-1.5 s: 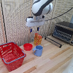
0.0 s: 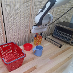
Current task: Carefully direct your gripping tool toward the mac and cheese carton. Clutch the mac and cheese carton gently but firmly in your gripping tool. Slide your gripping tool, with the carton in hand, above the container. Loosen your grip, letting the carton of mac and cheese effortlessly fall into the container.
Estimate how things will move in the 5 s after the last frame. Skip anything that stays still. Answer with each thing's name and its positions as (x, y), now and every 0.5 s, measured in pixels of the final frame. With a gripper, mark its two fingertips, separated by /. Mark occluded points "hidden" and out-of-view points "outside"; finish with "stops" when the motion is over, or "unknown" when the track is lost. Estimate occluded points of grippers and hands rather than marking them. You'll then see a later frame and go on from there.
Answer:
orange mac and cheese carton: (38, 40) (38, 40) (38, 40) (38, 38) (39, 32) (37, 26) (30, 28) (23, 32) (15, 39) (10, 47) (10, 50)
gripper: (42, 35)/(37, 36) (41, 38)/(36, 40) (40, 38)/(37, 39) (40, 37)/(38, 37) (41, 29)/(39, 29) (38, 22)/(36, 23) (32, 21)/(30, 21) (25, 25)/(22, 26) (16, 34)/(13, 34) (10, 43)/(7, 43) (11, 46)/(7, 46)

